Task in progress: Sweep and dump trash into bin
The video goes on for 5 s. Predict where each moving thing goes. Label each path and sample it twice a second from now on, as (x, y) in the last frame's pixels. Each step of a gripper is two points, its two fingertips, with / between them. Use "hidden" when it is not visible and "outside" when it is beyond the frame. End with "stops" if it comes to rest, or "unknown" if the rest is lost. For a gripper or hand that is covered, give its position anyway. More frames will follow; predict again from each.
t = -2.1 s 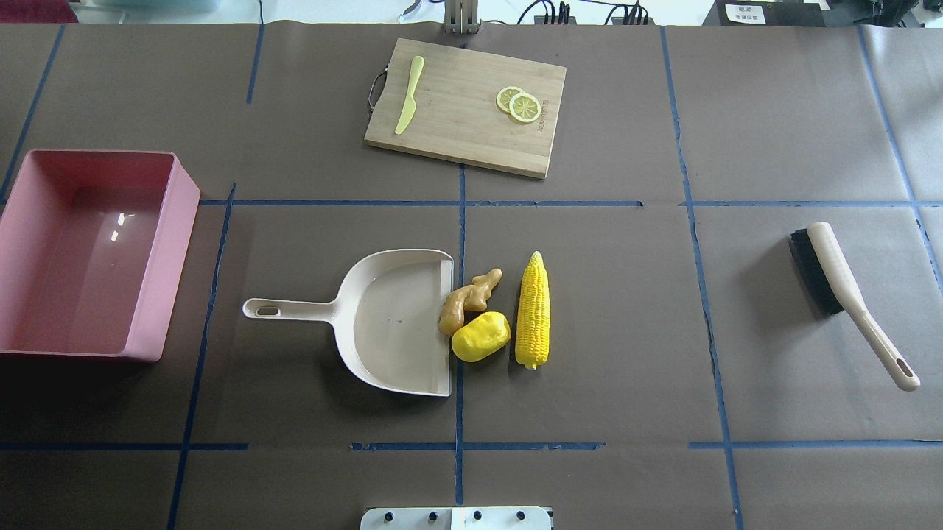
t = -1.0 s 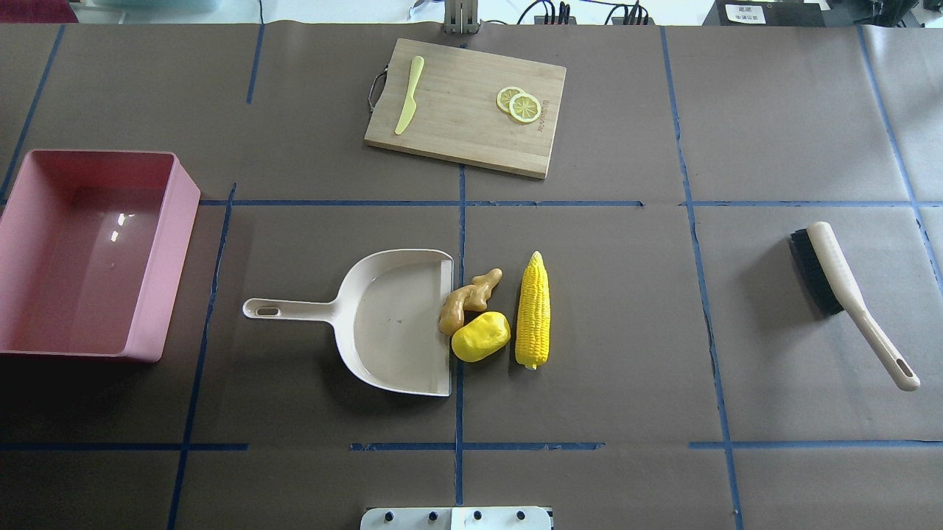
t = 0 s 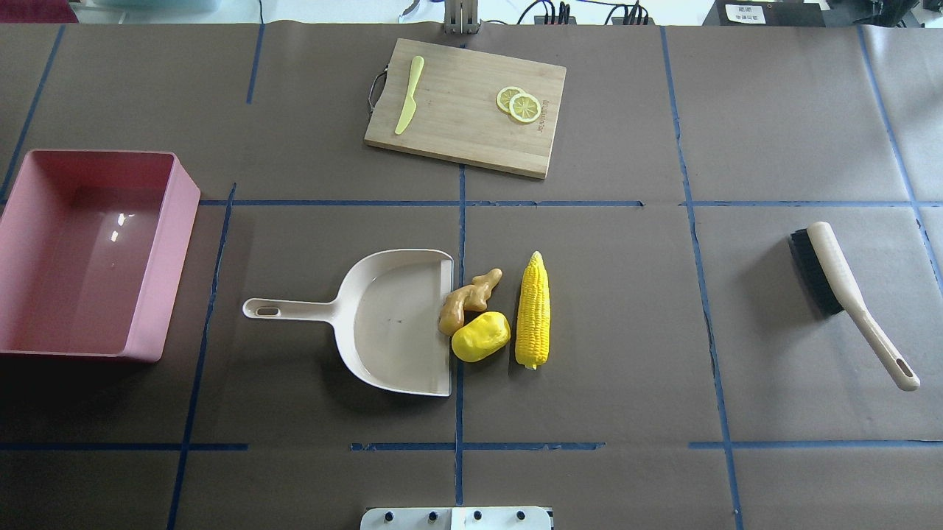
beige hand brush with black bristles: (844, 294) (844, 294) (844, 294) (844, 294) (844, 294) (844, 294) (843, 292) (830, 287) (802, 291) (767, 304) (741, 320)
robot's left gripper: outside outside (119, 205)/(140, 248) (222, 220)/(241, 270) (239, 226)/(258, 277) (241, 228)/(261, 279) (241, 229)/(261, 280) (262, 256)/(275, 310) (285, 264)/(284, 324) (297, 274)/(295, 331) (302, 284)/(298, 340)
robot's right gripper: outside outside (927, 272)/outside (878, 307)/(928, 302) (858, 338)/(911, 329) (851, 354)/(900, 344) (861, 357)/(881, 352) (850, 353)/(864, 349) (829, 356)/(843, 351) (777, 374)/(792, 372) (748, 392)/(763, 390)

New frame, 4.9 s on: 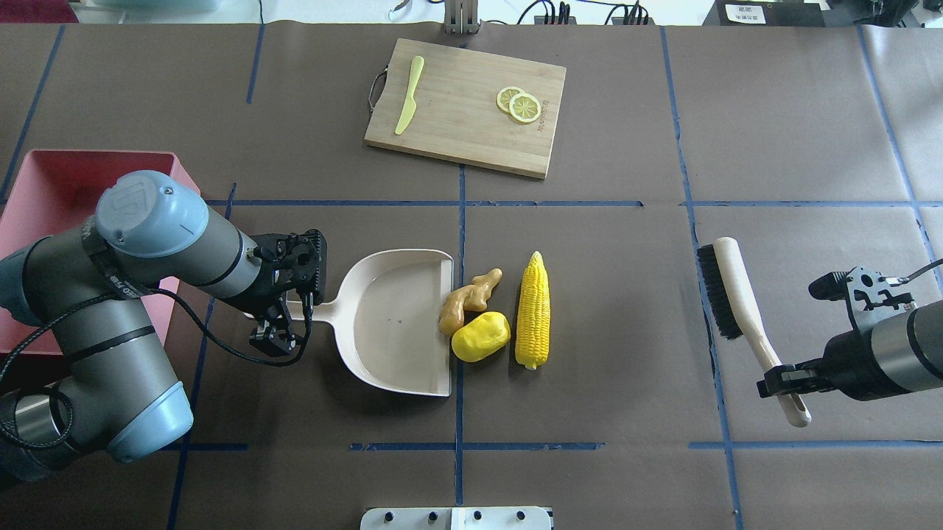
beige dustpan: (380, 319) (380, 319) (380, 319) (381, 319) (386, 317) (391, 315) (396, 310) (395, 301) (398, 297) (407, 300) (419, 302)
beige hand brush with black bristles: (746, 318) (730, 325) (720, 326) (706, 328) (672, 331) (638, 334) (609, 344) (595, 352) (584, 359) (560, 362) (533, 359)
yellow corn cob: (533, 312) (533, 312) (533, 312) (533, 312) (533, 312) (533, 312) (533, 312) (533, 312) (533, 312) (526, 312) (502, 310)
yellow potato: (480, 337) (480, 337) (480, 337) (481, 337) (482, 336) (483, 336) (484, 335) (485, 334) (485, 334) (481, 339) (461, 339)
robot's left gripper: (301, 283)/(298, 339) (301, 286)/(294, 341) (298, 289)/(291, 343) (297, 298)/(291, 335) (297, 307)/(294, 326) (304, 305)/(301, 324) (314, 296)/(311, 315) (312, 288)/(310, 307) (314, 285)/(312, 304) (321, 286)/(320, 305) (339, 294)/(337, 313)
robot's right gripper: (753, 388)/(768, 386) (739, 395)/(754, 393) (726, 396)/(742, 395) (713, 399)/(728, 398) (674, 393)/(690, 392) (633, 399)/(650, 399) (604, 416)/(621, 416) (594, 424)/(612, 424) (581, 429)/(598, 429) (553, 434)/(570, 434) (517, 430)/(534, 430)

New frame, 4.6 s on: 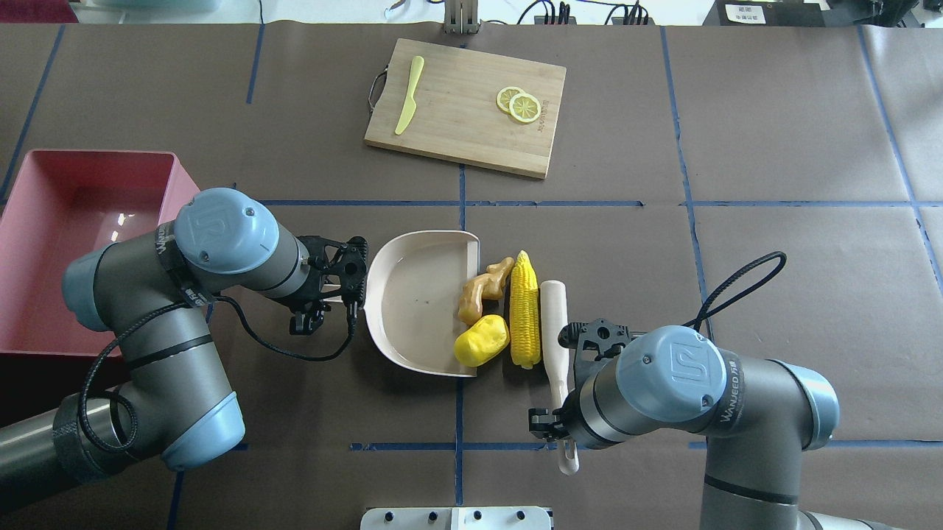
beige dustpan: (408, 300) (421, 303) (434, 305) (440, 302) (444, 284) (396, 228) (281, 196) (177, 191) (95, 198) (14, 205) (3, 206)
beige hand brush with black bristles: (556, 362) (528, 358) (503, 354) (515, 346) (567, 325) (652, 285) (737, 248) (788, 236) (819, 240) (849, 244) (855, 245)
yellow corn cob: (525, 312) (497, 309) (471, 306) (474, 303) (480, 282) (433, 226) (320, 195) (211, 193) (120, 204) (30, 215) (81, 233)
brown ginger root: (485, 290) (458, 285) (433, 280) (435, 276) (438, 258) (387, 206) (270, 176) hidden hidden hidden hidden
yellow potato: (480, 340) (458, 339) (436, 337) (439, 333) (444, 315) (399, 262) (284, 231) hidden hidden hidden hidden
robot's left gripper: (324, 287)/(323, 307) (340, 294)/(339, 314) (350, 297)/(349, 316) (356, 295)/(355, 315) (363, 287)/(363, 307) (320, 246)/(323, 266) (182, 216)/(186, 237) (26, 212)/(29, 233) outside outside outside
robot's right gripper: (548, 433)/(565, 434) (512, 429)/(529, 430) (494, 428)/(511, 428) (501, 422)/(519, 423) (553, 408)/(573, 410) (644, 381)/(665, 383) (732, 326)/(753, 327) (801, 317)/(823, 317) (844, 318)/(865, 317) (863, 325)/(884, 323) (864, 326)/(886, 324)

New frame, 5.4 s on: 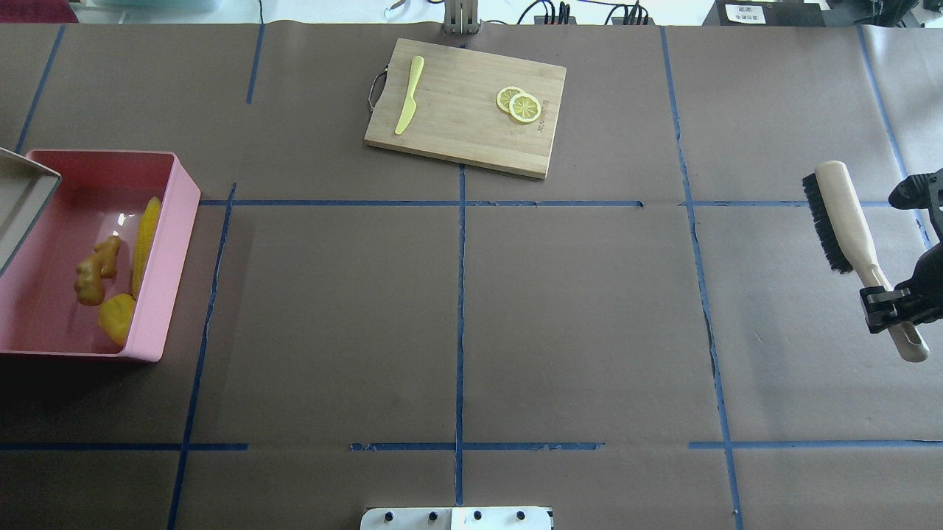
beige dustpan: (6, 206) (30, 188) (86, 180) (225, 228) (292, 273) (339, 300) (367, 314) (375, 319) stops
beige hand brush with black bristles: (856, 246) (860, 241) (863, 236) (863, 236) (866, 233) (868, 231) (868, 231) (869, 235) (873, 248) (876, 268) (879, 282)
brown ginger root: (97, 269) (80, 263) (69, 259) (69, 258) (69, 258) hidden hidden (69, 258) (69, 258) hidden hidden
robot's left gripper: outside outside outside (123, 212)/(117, 234) (205, 254)/(199, 275) (247, 282)/(243, 301) (281, 300)/(278, 319) (290, 303)/(287, 323) (292, 298)/(290, 319) (283, 261)/(277, 318) (225, 222)/(224, 281)
robot's right gripper: (864, 326)/(886, 324) (868, 322)/(890, 321) (876, 318)/(897, 316) (876, 317)/(898, 315) (877, 316)/(899, 314) (878, 314)/(900, 312) (878, 314)/(899, 312) (879, 316)/(900, 314) (884, 323)/(905, 322) (890, 343)/(910, 341) (903, 362)/(921, 360)

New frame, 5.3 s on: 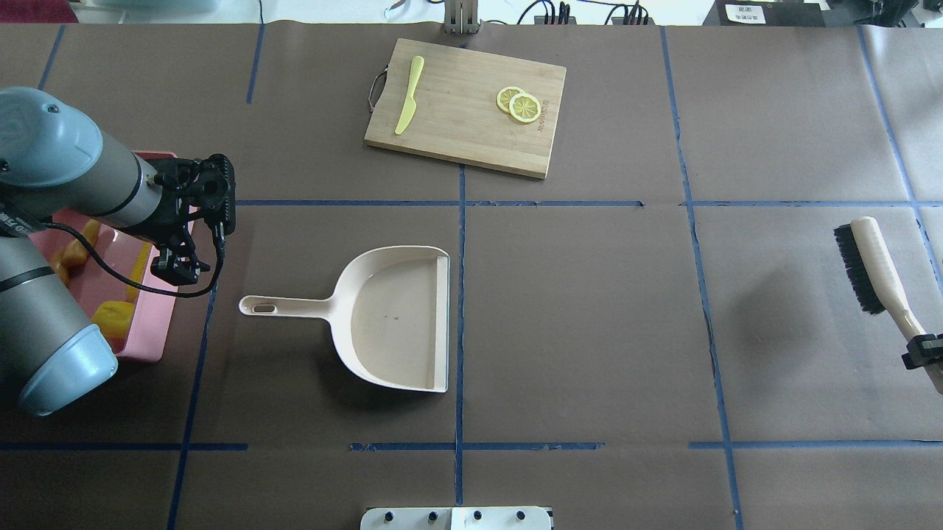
robot's left gripper: (202, 207)/(202, 267) (181, 199)/(184, 259) (179, 198)/(182, 258) (179, 198)/(182, 257) (175, 195)/(178, 255) (86, 157)/(98, 216) outside outside outside outside outside
robot's right gripper: (898, 360)/(915, 359) (894, 359)/(910, 358) (896, 366)/(912, 364) (896, 370)/(912, 368) (882, 369)/(924, 365) (916, 329)/outside outside outside outside outside outside

